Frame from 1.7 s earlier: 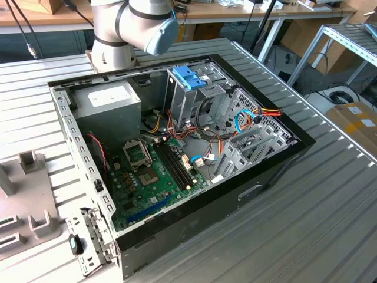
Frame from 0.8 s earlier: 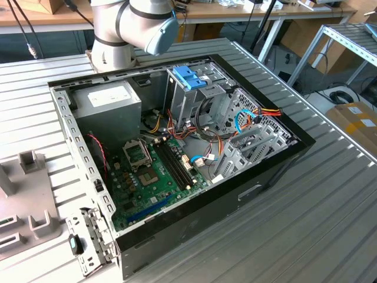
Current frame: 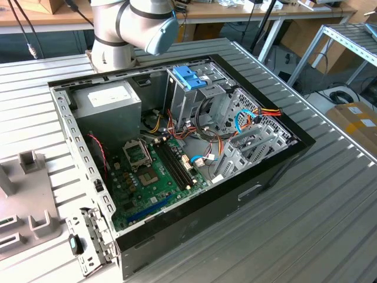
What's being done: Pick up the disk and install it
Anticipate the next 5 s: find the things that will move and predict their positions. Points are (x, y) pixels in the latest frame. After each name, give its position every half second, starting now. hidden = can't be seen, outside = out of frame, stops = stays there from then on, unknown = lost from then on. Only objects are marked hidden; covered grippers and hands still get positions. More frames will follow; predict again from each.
hard disk in blue caddy: hidden hidden (1, 65) (2, 62) (4, 58) (5, 53) (6, 49) (7, 46) (9, 43) (10, 41) (11, 39)

